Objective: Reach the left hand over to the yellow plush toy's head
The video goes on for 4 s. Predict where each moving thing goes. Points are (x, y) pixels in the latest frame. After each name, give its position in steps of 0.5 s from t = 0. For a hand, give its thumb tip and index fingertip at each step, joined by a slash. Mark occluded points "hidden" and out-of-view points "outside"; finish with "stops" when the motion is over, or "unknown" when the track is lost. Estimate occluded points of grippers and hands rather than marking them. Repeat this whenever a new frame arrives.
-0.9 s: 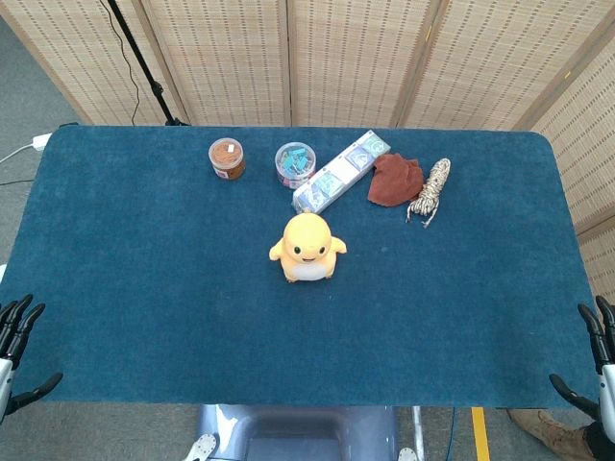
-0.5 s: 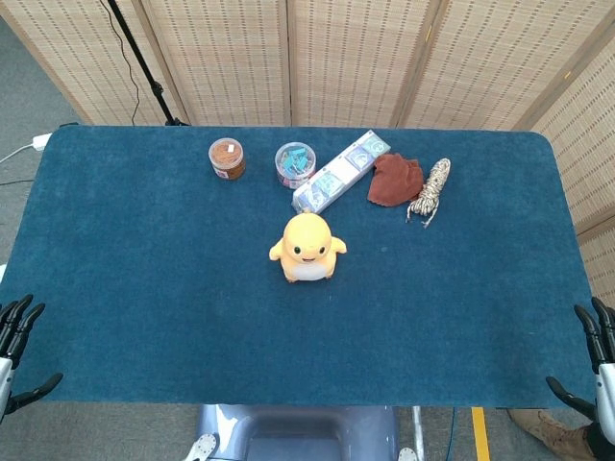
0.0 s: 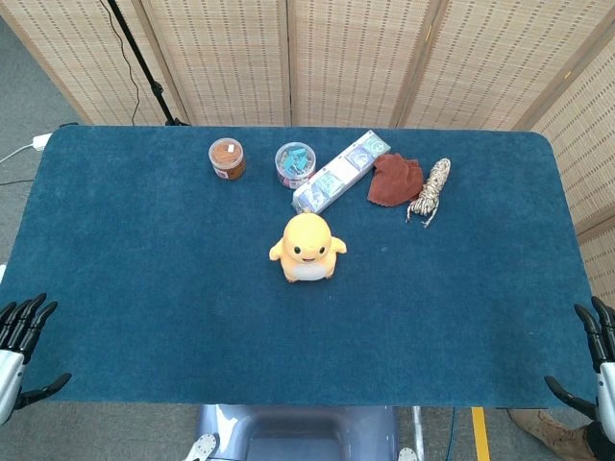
left robot hand: (69, 376)/(56, 303) (121, 339)/(101, 260) (203, 302)/(189, 222) (289, 267)/(285, 193) (334, 250)/(329, 186) (352, 254)/(348, 195) (353, 258)/(349, 203) (356, 261)/(352, 206) (358, 260)/(357, 203)
right robot hand: (547, 377)/(576, 305) (545, 376)/(574, 304) (544, 372)/(573, 300) (547, 366)/(578, 294) (557, 362)/(593, 290) (564, 362)/(604, 291) stops

